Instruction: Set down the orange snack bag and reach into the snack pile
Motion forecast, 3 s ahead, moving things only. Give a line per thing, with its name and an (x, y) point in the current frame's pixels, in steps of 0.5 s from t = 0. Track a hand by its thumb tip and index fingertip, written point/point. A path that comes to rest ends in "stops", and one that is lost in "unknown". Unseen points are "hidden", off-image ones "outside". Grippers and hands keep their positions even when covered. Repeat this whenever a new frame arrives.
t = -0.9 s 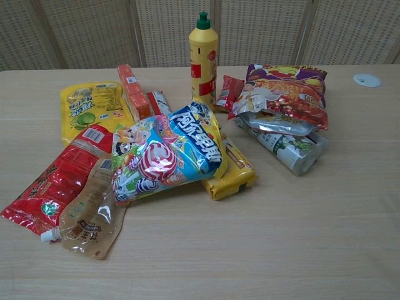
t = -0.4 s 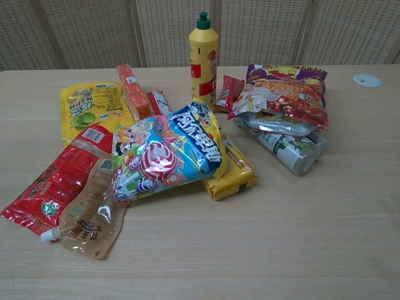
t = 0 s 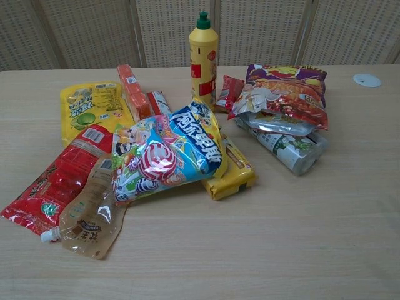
blue lollipop candy bag: (169, 152) (169, 152) (169, 152) (170, 153) (163, 148) (134, 93) (110, 43)
brown spouted sauce pouch: (98, 204) (98, 204) (98, 204) (99, 198) stops
five-fingered robot hand: outside (81, 143)/(93, 88) (127, 166)/(140, 105) (138, 177)/(163, 118) (140, 171)/(161, 121) (116, 111)/(130, 63) (94, 58)/(106, 7)

